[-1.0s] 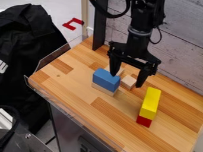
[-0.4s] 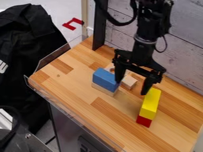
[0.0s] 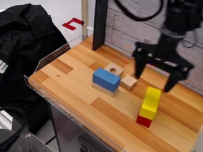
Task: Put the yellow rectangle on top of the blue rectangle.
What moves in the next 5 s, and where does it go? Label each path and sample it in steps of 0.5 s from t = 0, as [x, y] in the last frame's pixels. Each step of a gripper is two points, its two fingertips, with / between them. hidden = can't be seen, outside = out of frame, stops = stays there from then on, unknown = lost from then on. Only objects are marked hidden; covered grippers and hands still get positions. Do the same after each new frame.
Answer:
yellow rectangular block: [150, 103] [150, 103] [150, 103] [150, 103] [150, 103] [147, 99] [144, 77] [132, 76] [122, 74] [117, 73] [112, 71]
black robot gripper: [137, 78]/[166, 92] [145, 87]/[173, 99] [140, 95]/[167, 105] [138, 97]/[165, 106] [136, 101]/[163, 109] [137, 101]/[157, 105] [134, 82]/[154, 82] [126, 82]/[142, 77] [119, 82]/[133, 73] [115, 80]/[128, 71] [110, 79]/[122, 69]

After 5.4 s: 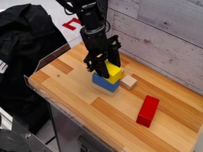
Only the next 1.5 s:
black robot gripper: [107, 78]/[118, 68] [111, 70]/[128, 63] [115, 62]/[137, 58] [120, 54]/[146, 53]

